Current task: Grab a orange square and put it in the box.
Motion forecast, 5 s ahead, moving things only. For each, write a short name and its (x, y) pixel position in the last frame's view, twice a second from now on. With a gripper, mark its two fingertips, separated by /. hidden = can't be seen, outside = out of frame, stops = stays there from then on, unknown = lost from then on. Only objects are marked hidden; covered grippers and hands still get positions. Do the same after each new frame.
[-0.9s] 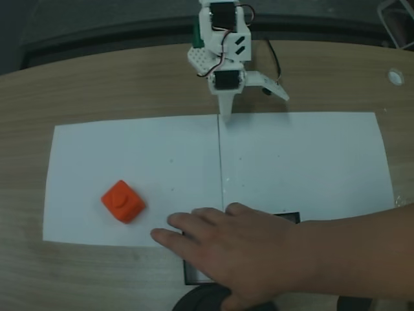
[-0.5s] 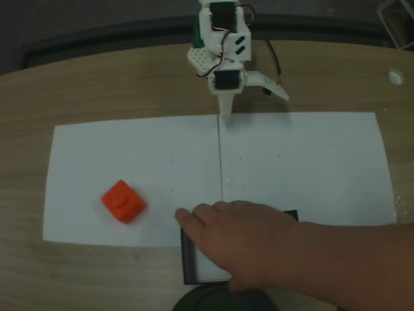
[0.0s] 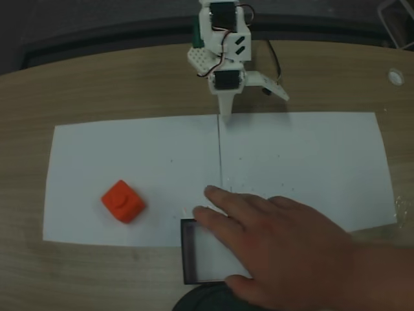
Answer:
orange block: (123, 201) (123, 201) (123, 201) (123, 201) (123, 201) (123, 201) (131, 201) (238, 184) (287, 193) (259, 227) (251, 239)
gripper: (227, 134)/(227, 134) (228, 134)/(228, 134) (197, 123)/(203, 129) (142, 163)/(166, 140) (109, 210)/(136, 182) (114, 218)/(138, 190) (110, 220)/(122, 205) (217, 193)/(218, 185) (302, 223)/(295, 207) (253, 259)/(253, 241) (252, 247)/(252, 210)

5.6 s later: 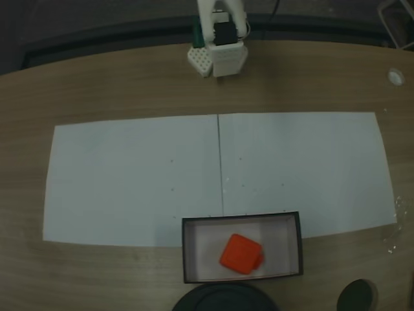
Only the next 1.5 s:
gripper: outside outside (231, 91)/(231, 91) (226, 130)/(226, 130)

